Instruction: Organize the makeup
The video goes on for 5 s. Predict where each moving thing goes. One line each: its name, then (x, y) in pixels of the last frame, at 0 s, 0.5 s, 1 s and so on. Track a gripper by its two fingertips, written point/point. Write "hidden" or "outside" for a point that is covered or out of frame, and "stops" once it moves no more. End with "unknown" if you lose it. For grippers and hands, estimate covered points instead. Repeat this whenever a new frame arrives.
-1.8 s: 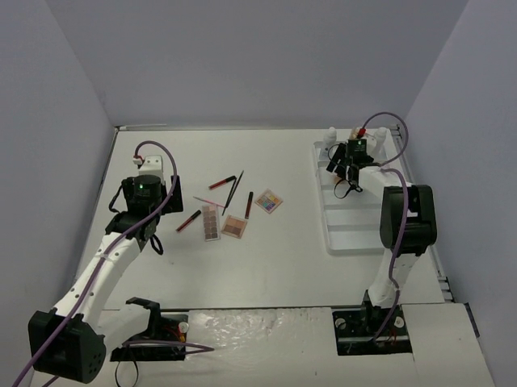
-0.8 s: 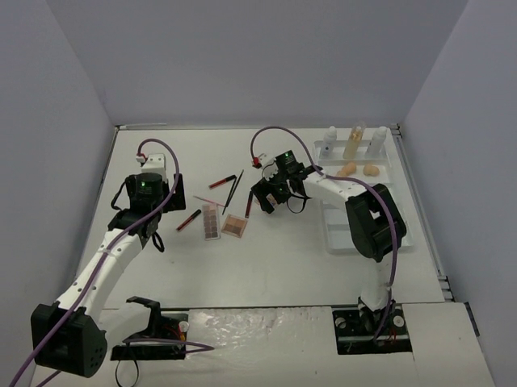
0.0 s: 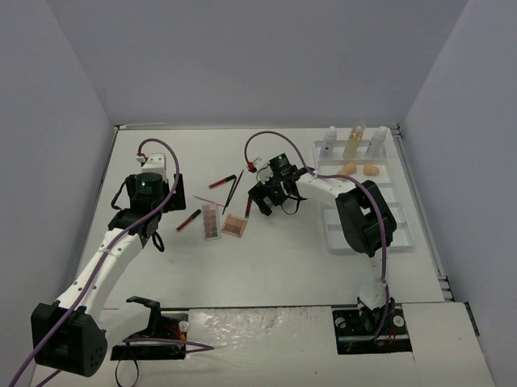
colorful square eyeshadow palette: (268, 202) (270, 199) (293, 191) (334, 183) (337, 189) (338, 193) stops
square brown eyeshadow palette: (234, 227) (234, 227) (234, 227) (234, 227) (234, 227) (234, 227) (234, 227) (234, 227) (234, 227) (237, 225) (253, 215)
robot's left gripper: (146, 197)/(178, 195) (147, 197)/(178, 195) (147, 197)/(179, 195) (149, 197)/(180, 195) (149, 196)/(180, 195) (150, 196)/(181, 196) (150, 196)/(182, 196) (150, 196)/(182, 196) (137, 197)/(171, 195) (139, 206)/(171, 204) (139, 206)/(171, 204)
robot's right gripper: (261, 212)/(278, 195) (264, 208)/(277, 196) (296, 193)/(313, 186) (329, 189)/(349, 189) (329, 194)/(348, 194) (330, 191)/(351, 191) (328, 192)/(352, 192) (262, 197)/(284, 180) (227, 233)/(239, 209) (227, 240)/(237, 217) (238, 245)/(245, 229)

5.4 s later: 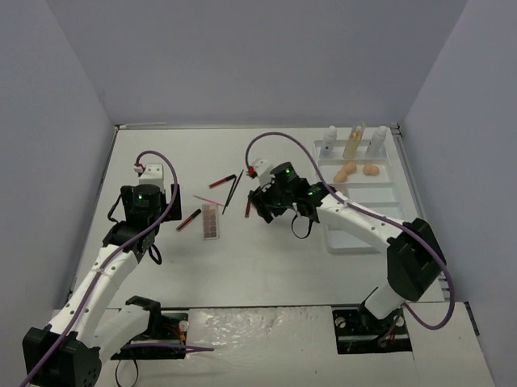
square brown eyeshadow palette: (266, 207) (336, 183) (338, 188) (340, 194) (339, 194) (339, 194) (339, 194) (339, 194) (339, 194) hidden hidden
long rectangular eyeshadow palette: (211, 222) (211, 222) (211, 222) (211, 222) (211, 222) (211, 222) (211, 222) (211, 222) (215, 218) (241, 192) (255, 181)
robot's left gripper: (140, 205)/(172, 204) (138, 204)/(171, 203) (140, 203)/(173, 203) (142, 203)/(175, 203) (145, 203)/(177, 204) (181, 208)/(210, 207) (195, 224)/(217, 222) (203, 227)/(219, 226) (204, 229)/(218, 228) (231, 190)/(244, 193) (248, 185)/(260, 189)
robot's right gripper: (260, 213)/(274, 199) (332, 184)/(351, 183) (331, 189)/(349, 188) (332, 194)/(350, 194) (322, 184)/(349, 182) (309, 171)/(338, 169) (314, 182)/(344, 180) (312, 183)/(342, 181) (305, 188)/(334, 184) (271, 185)/(291, 184) (254, 183)/(267, 182)

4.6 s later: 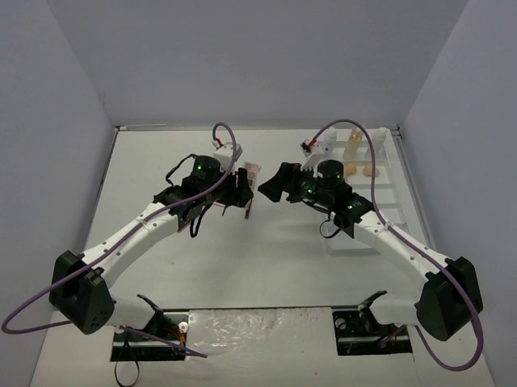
long rectangular eyeshadow palette: (248, 185) (255, 180) (257, 180) (262, 184) (266, 185) (273, 185) (319, 178) (363, 181) (371, 191) stops
robot's left gripper: (239, 190)/(252, 193) (248, 184)/(260, 189) (249, 185)/(262, 189) (254, 188)/(266, 193) (259, 189)/(270, 195) (262, 191)/(273, 197) (235, 185)/(261, 192) (172, 184)/(203, 183) (163, 197)/(194, 197) stops
robot's right gripper: (260, 186)/(278, 184) (254, 182)/(267, 181) (263, 177)/(277, 176) (265, 174)/(278, 173) (265, 176)/(275, 176) (270, 179)/(274, 179) (322, 168)/(324, 169) (374, 176)/(376, 179) (375, 188)/(376, 191) (377, 186)/(378, 190) (381, 173)/(389, 192)

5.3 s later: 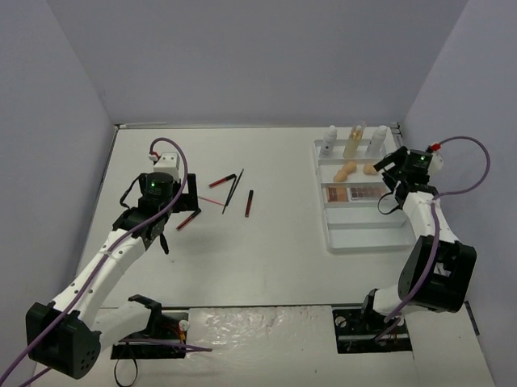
dark red lip gloss tube: (249, 204) (249, 204) (249, 204) (256, 205) (299, 202) (364, 206) (361, 208) (358, 212) stops
robot's left gripper: (162, 195)/(193, 195) (162, 196)/(193, 196) (160, 197)/(191, 196) (160, 197)/(191, 197) (161, 198)/(192, 197) (161, 198)/(192, 198) (161, 198)/(192, 198) (178, 186)/(207, 191) (210, 171)/(220, 176) (216, 179)/(223, 183) (217, 183)/(219, 184)
robot's right gripper: (375, 166)/(389, 184) (274, 182)/(297, 184) (241, 200)/(260, 197) (251, 203)/(256, 203) (297, 198)/(301, 199) (365, 201)/(367, 204) (366, 207)/(369, 215) (358, 180)/(373, 201) (345, 172)/(370, 182) (341, 173)/(367, 180) (338, 174)/(364, 180)

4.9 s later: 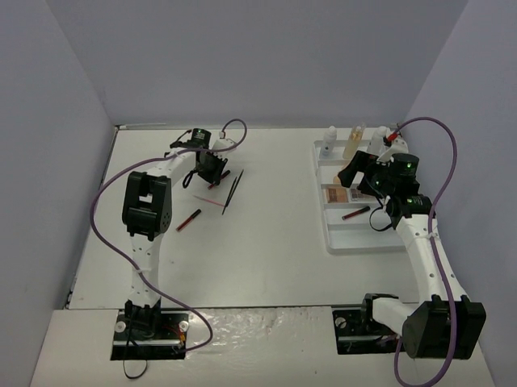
red lip gloss tube: (219, 179) (243, 177) (263, 175) (269, 179) (272, 181) (294, 190) (334, 205) (342, 214) stops
robot's left gripper: (218, 183)/(220, 184) (221, 179)/(223, 180) (264, 183)/(267, 184) (271, 183)/(273, 184) (272, 183)/(274, 184) (249, 179)/(272, 191) (184, 183)/(213, 187) (172, 202)/(200, 208) (179, 215)/(198, 221) (178, 221)/(193, 224) (188, 225)/(191, 226)
robot's right gripper: (339, 174)/(365, 180) (307, 170)/(331, 172) (276, 159)/(293, 163) (268, 164)/(280, 166) (273, 167)/(276, 167) (308, 172)/(311, 173) (353, 195)/(356, 198) (350, 206)/(356, 215) (348, 180)/(363, 197) (330, 175)/(350, 187) (326, 177)/(348, 188)

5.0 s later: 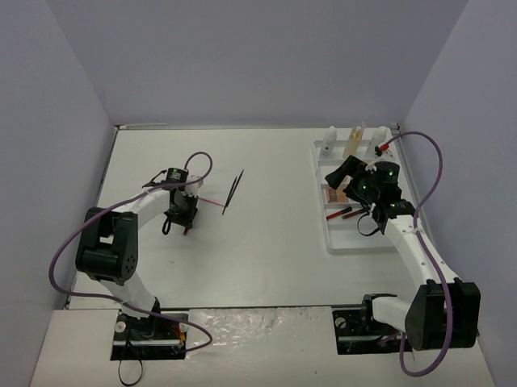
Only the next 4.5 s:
red lip gloss tube: (191, 222) (215, 207) (266, 187) (274, 186) (297, 190) (339, 206) (344, 216) stops
robot's left gripper: (189, 226)/(192, 226) (220, 209)/(223, 210) (267, 190)/(269, 192) (273, 190)/(275, 191) (253, 185)/(276, 194) (202, 193)/(231, 191) (191, 203)/(220, 197) (196, 208)/(215, 202) (202, 202)/(217, 193) (202, 205)/(211, 199)
robot's right gripper: (326, 177)/(348, 188) (298, 170)/(318, 174) (270, 169)/(287, 170) (271, 173)/(275, 173) (304, 174)/(307, 175) (352, 197)/(355, 200) (353, 198)/(361, 210) (331, 181)/(347, 191) (326, 182)/(351, 192) (322, 183)/(349, 190)

